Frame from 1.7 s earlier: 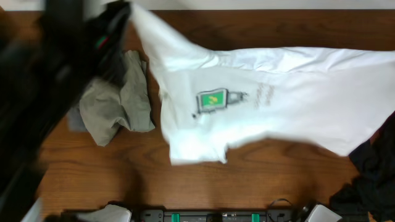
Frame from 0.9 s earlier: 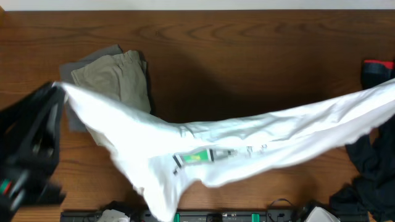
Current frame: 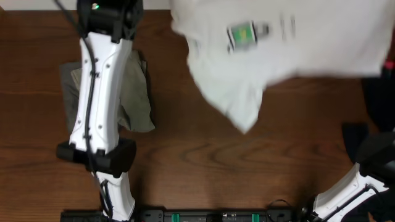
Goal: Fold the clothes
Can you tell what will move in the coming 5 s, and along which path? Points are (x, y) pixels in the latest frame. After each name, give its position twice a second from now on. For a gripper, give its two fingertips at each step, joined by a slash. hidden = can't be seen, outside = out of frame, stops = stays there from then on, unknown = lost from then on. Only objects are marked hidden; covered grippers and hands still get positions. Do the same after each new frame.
white t-shirt: (272, 40) (254, 41) (245, 54) (247, 85) (247, 85) (247, 85) (251, 83) (255, 82) stops
robot's left gripper: outside outside (161, 55)/(162, 55) (154, 53)/(171, 57) (129, 54)/(151, 56) (126, 77)/(147, 77) (134, 80)/(154, 79) (138, 76)/(159, 74) (148, 86)/(168, 85) (170, 117)/(189, 115) (175, 116)/(186, 115)
robot's right gripper: outside outside (363, 70)/(363, 71) (361, 71)/(378, 79) (343, 63)/(362, 73) (336, 86)/(336, 86) (337, 89)/(337, 89) (338, 68)/(346, 75) (376, 35)/(390, 47) (362, 61)/(375, 74) (354, 67)/(367, 79)

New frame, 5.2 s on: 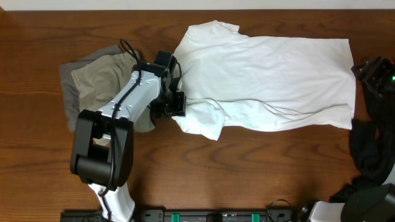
white t-shirt: (256, 81) (256, 81) (256, 79) (257, 76) (257, 75) stops
robot's left gripper: (171, 116)/(185, 115) (179, 114)/(181, 114) (179, 106)/(180, 106) (173, 87)/(174, 87) (173, 87)/(174, 87) (173, 87)/(174, 87) (173, 87)/(174, 87) (173, 87)/(174, 87) (173, 87)/(174, 87) (173, 89)/(173, 89) (165, 84)/(166, 84)
robot's right gripper: (354, 67)/(368, 80) (354, 67)/(368, 80) (357, 76)/(370, 88) (333, 108)/(343, 119) (334, 113)/(344, 124) (335, 113)/(336, 114) (337, 111)/(346, 121) (341, 114)/(347, 121) (343, 113)/(343, 113) (355, 105)/(355, 105) (361, 104)/(361, 104)

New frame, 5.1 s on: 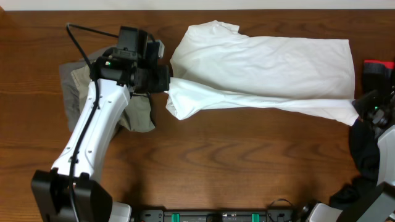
white t-shirt: (257, 72) (257, 72) (257, 72) (257, 72) (257, 72) (251, 76) (253, 79) (256, 85) stops
robot's left gripper: (166, 80)/(166, 80) (170, 71)/(171, 71) (163, 65)/(183, 66) (164, 93)/(184, 94) (180, 109)/(181, 110) (165, 112)/(166, 112) (165, 112)/(166, 112) (156, 109)/(171, 110) (181, 99)/(198, 104) (196, 100)/(208, 107) (201, 106)/(207, 110)
robot's right gripper: (362, 101)/(362, 101) (355, 89)/(355, 89) (344, 80)/(351, 91) (322, 88)/(328, 98) (321, 103)/(328, 114) (328, 110)/(336, 120) (342, 127)/(342, 128) (350, 120)/(357, 131) (350, 95)/(360, 108) (346, 94)/(356, 106) (346, 94)/(356, 106)

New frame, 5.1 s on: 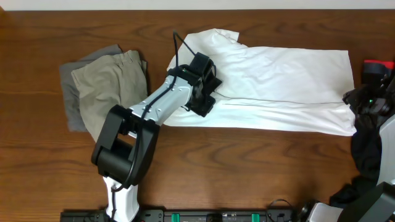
robot's left gripper: (205, 107)/(206, 108) (220, 90)/(220, 90) (223, 84)/(226, 87) (202, 69)/(223, 88) (175, 12)/(201, 19) (185, 39)/(204, 41) (192, 48)/(210, 48) (174, 23)/(187, 19) (177, 62)/(188, 60) (160, 71)/(174, 73) (166, 104)/(182, 105)
robot's right gripper: (346, 94)/(356, 107) (346, 94)/(356, 107) (346, 94)/(356, 107) (346, 87)/(358, 101) (327, 66)/(341, 77) (320, 62)/(333, 71) (339, 52)/(352, 63) (346, 41)/(359, 53) (334, 65)/(335, 66) (341, 86)/(342, 87) (335, 110)/(336, 110)

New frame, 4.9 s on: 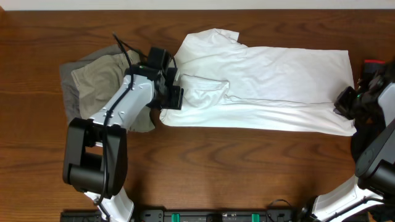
white t-shirt: (256, 85) (256, 86) (257, 104) (257, 104) (257, 104) (257, 104) (257, 104) (257, 104) (258, 104) (259, 106) (259, 107)
robot's left gripper: (166, 102)/(182, 104) (167, 111)/(180, 113) (169, 135)/(170, 135) (158, 120)/(175, 122) (170, 81)/(188, 84) (187, 38)/(203, 44) (192, 48)/(203, 53) (197, 51)/(197, 52) (195, 47)/(196, 47) (189, 69)/(199, 74) (191, 48)/(205, 55)
robot's right gripper: (335, 110)/(336, 110) (334, 117)/(334, 117) (345, 137)/(345, 137) (344, 109)/(352, 119) (348, 86)/(357, 96) (333, 85)/(342, 95) (333, 88)/(342, 97) stops

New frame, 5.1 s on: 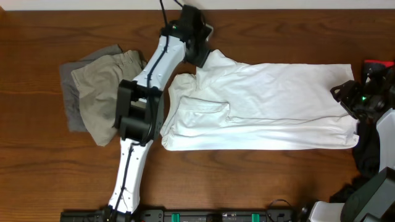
white t-shirt: (259, 107) (259, 107) (259, 106) (258, 105) (257, 103) (256, 102) (256, 102) (256, 102) (258, 100) (262, 95) (265, 92)
robot's left gripper: (192, 52)/(205, 59) (197, 54)/(203, 57) (201, 49)/(201, 49) (200, 17)/(201, 17) (203, 42)/(204, 43) (203, 41)/(204, 41) (204, 40)/(204, 40) (204, 40)/(204, 40) (203, 40)/(204, 40) (201, 41)/(201, 41) (200, 68)/(201, 68)
robot's right gripper: (332, 89)/(341, 99) (332, 89)/(341, 99) (333, 89)/(341, 99) (332, 90)/(341, 100) (342, 73)/(352, 81) (340, 57)/(350, 66) (329, 46)/(339, 56) (329, 55)/(336, 60) (334, 59)/(334, 59) (369, 26)/(369, 26) (372, 43)/(372, 43)

